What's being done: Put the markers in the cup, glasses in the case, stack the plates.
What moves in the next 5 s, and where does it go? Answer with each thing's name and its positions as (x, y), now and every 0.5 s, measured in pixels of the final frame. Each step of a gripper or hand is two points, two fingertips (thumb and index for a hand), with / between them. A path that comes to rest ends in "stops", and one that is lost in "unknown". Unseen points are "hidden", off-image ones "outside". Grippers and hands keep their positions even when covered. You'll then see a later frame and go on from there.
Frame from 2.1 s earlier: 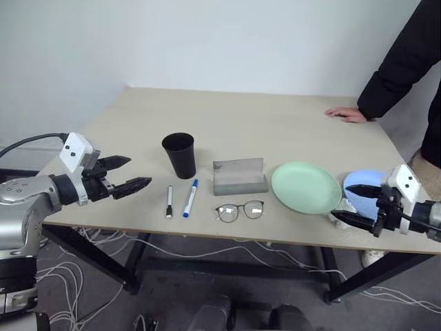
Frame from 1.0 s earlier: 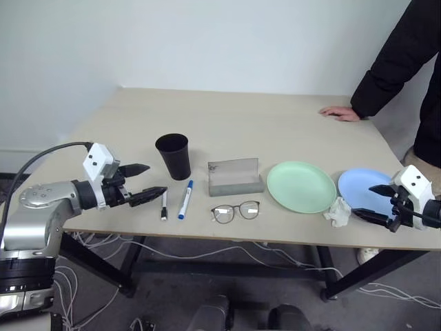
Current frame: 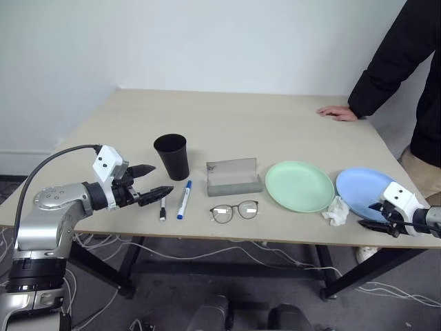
blue plate: (369, 193) (367, 186) (348, 179) (299, 180) (294, 184) stops
left gripper: (156, 168)/(174, 187) (155, 167)/(173, 186) (156, 166)/(174, 186) (154, 167)/(174, 186) (153, 168)/(171, 187) (153, 167)/(169, 189) (148, 165)/(164, 188) (146, 166)/(162, 189) (136, 169)/(152, 192) stops
right gripper: (368, 206)/(358, 221) (364, 204)/(359, 208) (346, 194)/(341, 199) (302, 197)/(299, 203) (296, 203)/(295, 209) (297, 202)/(297, 209) (303, 195)/(304, 213) (324, 174)/(318, 203) (347, 194)/(335, 217) (341, 200)/(326, 218) (341, 200)/(326, 214)

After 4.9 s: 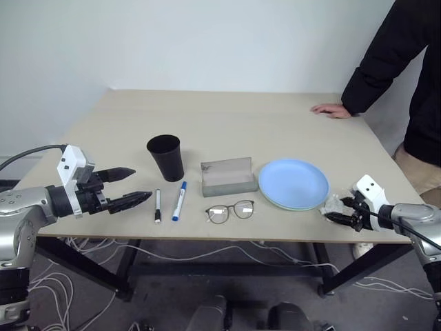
crumpled white tissue: (333, 206) (342, 208) (323, 197) (305, 186) (291, 183) (290, 186) stops
left gripper: (136, 171)/(152, 193) (136, 170)/(152, 192) (137, 170)/(154, 193) (138, 170)/(155, 193) (148, 170)/(164, 193) (191, 173)/(200, 200) (224, 179)/(227, 208) (239, 188)/(239, 217) (238, 192)/(237, 219) (238, 193)/(237, 216) (239, 201)/(238, 212)
right gripper: (340, 199)/(324, 214) (343, 204)/(333, 211) (325, 192)/(314, 201) (307, 179)/(295, 191) (298, 171)/(287, 188) (315, 170)/(304, 193) (325, 171)/(314, 198) (323, 176)/(312, 203) (321, 178)/(310, 205) stops

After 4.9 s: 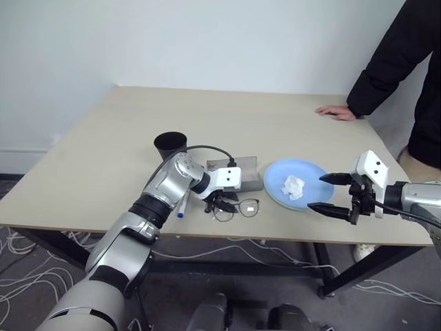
eyeglasses: (235, 210) (235, 210) (238, 212) (247, 190) (235, 159) (238, 174) (241, 184) stops
gray glasses case: (234, 176) (234, 176) (234, 176) (234, 176) (236, 176) (239, 176) (240, 178) (242, 181) stops
left gripper: (239, 200)/(238, 212) (240, 203)/(239, 213) (240, 206)/(240, 209) (247, 182)/(246, 185) (236, 152)/(235, 155) (240, 167)/(239, 171) (241, 178)/(240, 182) (239, 174)/(240, 181) (236, 151)/(239, 161) (232, 138)/(234, 148) (232, 148)/(234, 155)

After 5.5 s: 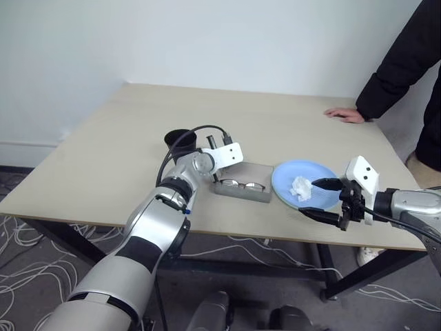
blue plate: (307, 185) (307, 185) (308, 186) (308, 186) (308, 186) (308, 186) (306, 186) (305, 185) (302, 184) (299, 180) (286, 173)
crumpled white tissue: (301, 188) (302, 189) (303, 190) (303, 190) (304, 190) (303, 190) (302, 189) (300, 189) (297, 188) (294, 183) (282, 177)
gray glasses case: (244, 181) (245, 183) (246, 184) (247, 185) (247, 185) (246, 185) (245, 191) (244, 194) (240, 194) (238, 190) (231, 185)
blue-capped marker: (192, 195) (192, 195) (192, 195) (192, 195) (193, 194) (192, 195) (191, 195) (189, 195) (187, 196) (187, 191) (182, 189)
left gripper: (233, 157)/(234, 161) (230, 160)/(231, 164) (227, 162)/(227, 165) (225, 168)/(225, 171) (222, 154)/(223, 158) (229, 154)/(230, 157) (232, 173)/(232, 176) (230, 169)/(229, 172) (220, 161)/(220, 164) (193, 156)/(205, 161) (170, 173)/(197, 176)
right gripper: (311, 183)/(298, 209) (308, 181)/(295, 207) (304, 179)/(291, 206) stops
human hand: (335, 109)/(325, 112) (335, 109)/(324, 112) (334, 108)/(324, 112) (334, 108)/(324, 112) (335, 109)/(324, 112) (334, 108)/(324, 112) (332, 108)/(321, 111) (330, 107)/(320, 111) (325, 106)/(315, 110) (327, 107)/(316, 111) (309, 105)/(299, 109)

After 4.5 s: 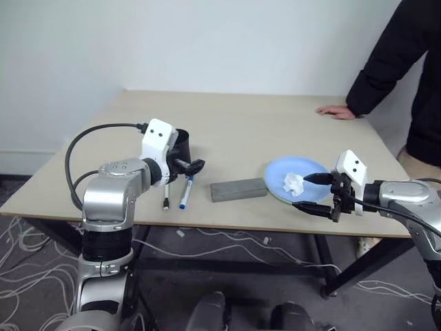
blue plate: (299, 180) (286, 173) (278, 167) (274, 165) (271, 165) (267, 165) (266, 165) (273, 165) (275, 165) (274, 165) (271, 165)
crumpled white tissue: (294, 183) (282, 177) (275, 171) (271, 170) (268, 169) (265, 169) (263, 170) (270, 170) (272, 170) (271, 170) (268, 170)
gray glasses case: (238, 190) (231, 185) (225, 181) (222, 181) (219, 181) (216, 181) (213, 185) (220, 184) stops
blue-capped marker: (187, 191) (182, 189) (177, 188) (173, 189) (172, 184) (172, 179) (174, 121) (141, 106) (144, 110) hidden (150, 152)
black-capped marker: (166, 195) hidden hidden hidden hidden hidden hidden (145, 201) stops
left gripper: (193, 156)/(205, 161) (170, 173)/(197, 176) (162, 181)/(193, 183) (160, 184)/(191, 185) (164, 180)/(184, 181) (170, 174)/(175, 175) (174, 111)/(181, 112) (136, 95)/(143, 95) (140, 100)/(146, 99) (127, 107)/(161, 106) (118, 116)/(156, 120)
human hand: (327, 107)/(316, 111) (309, 105)/(299, 109) (298, 102)/(287, 106) (291, 99)/(281, 104) (287, 98)/(277, 103) (284, 97)/(274, 102) (278, 91)/(267, 97) (286, 92)/(276, 98) (288, 93)/(278, 99) (287, 93)/(276, 99) (282, 94)/(271, 99)

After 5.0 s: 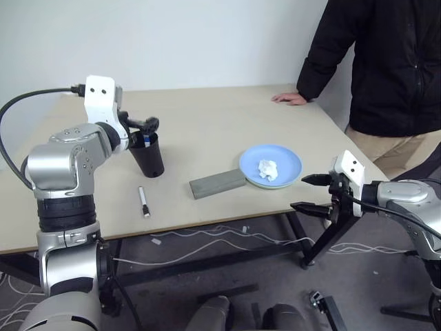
black-capped marker: (143, 201) (141, 203) (141, 203) (140, 204) (140, 204) (138, 205) (160, 180) (121, 87) (127, 114) hidden hidden
left gripper: (118, 116)/(156, 120) (109, 172)/(142, 174) (119, 187)/(149, 189) (127, 196)/(152, 199) (134, 198)/(145, 199) (135, 200)/(141, 200) (161, 172)/(166, 175) (116, 83)/(123, 84) (122, 109)/(130, 108) (101, 106)/(131, 106) (76, 90)/(109, 97)
right gripper: (301, 179)/(290, 205) (297, 178)/(287, 203) (296, 178)/(286, 203) (296, 178)/(286, 203) (296, 178)/(286, 203) (296, 178)/(286, 203) (296, 175)/(285, 200) (294, 172)/(283, 197) (294, 170)/(283, 195) (294, 171)/(283, 197) (287, 172)/(276, 198)

